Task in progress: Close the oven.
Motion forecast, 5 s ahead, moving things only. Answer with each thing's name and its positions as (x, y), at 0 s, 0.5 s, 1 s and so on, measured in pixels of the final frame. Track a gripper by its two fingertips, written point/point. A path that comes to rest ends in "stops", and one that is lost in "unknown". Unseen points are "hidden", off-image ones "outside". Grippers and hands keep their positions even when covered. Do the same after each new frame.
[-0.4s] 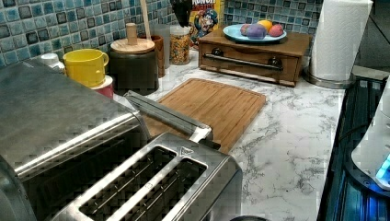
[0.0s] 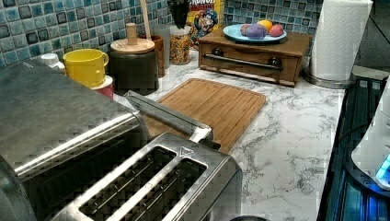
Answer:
glass oven door with metal handle: (157, 126) (157, 126) (157, 126) (157, 126) (157, 126) (157, 126) (157, 126) (157, 126) (157, 126) (154, 124) (151, 120)
black robot gripper: (180, 27)/(184, 27) (176, 46)/(180, 47) (171, 65)/(175, 67) (167, 81)/(172, 83) (166, 86)/(171, 89) (170, 102)/(174, 105) (170, 111)/(175, 114) (170, 118)/(175, 120) (168, 121)/(173, 123) (164, 118)/(169, 120) (160, 111)/(166, 113)

